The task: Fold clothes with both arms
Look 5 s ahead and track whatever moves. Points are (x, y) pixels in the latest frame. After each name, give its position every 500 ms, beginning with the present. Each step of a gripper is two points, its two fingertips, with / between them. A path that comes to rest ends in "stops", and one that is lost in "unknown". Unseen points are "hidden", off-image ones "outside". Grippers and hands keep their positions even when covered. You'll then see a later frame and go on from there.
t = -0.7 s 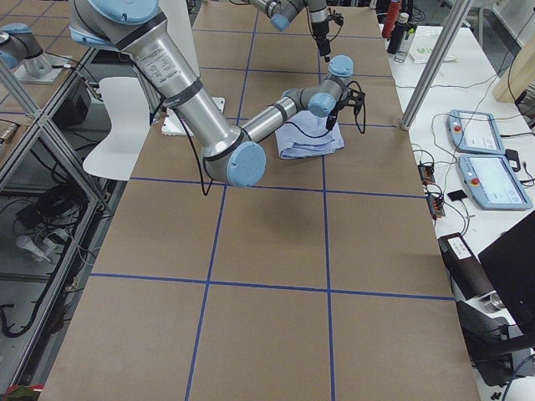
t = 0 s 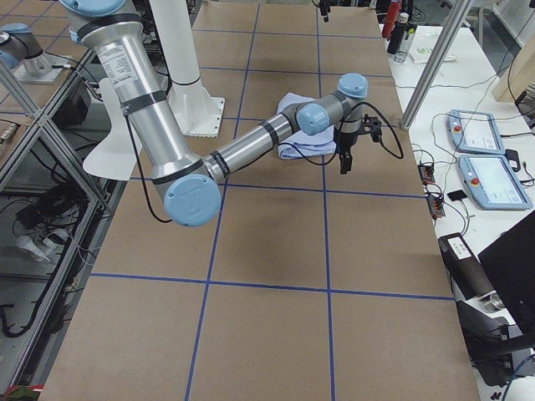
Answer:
robot's left gripper: (328, 17)/(326, 25) outside/(318, 3) outside outside outside outside/(303, 1) outside/(298, 2) stops
robot's right gripper: (339, 150)/(342, 169) (321, 206)/(328, 231) (304, 237)/(310, 265) (294, 250)/(299, 279) (289, 253)/(293, 282) (290, 246)/(291, 275) (290, 246)/(290, 275) (289, 246)/(288, 276) (284, 252)/(280, 281) stops

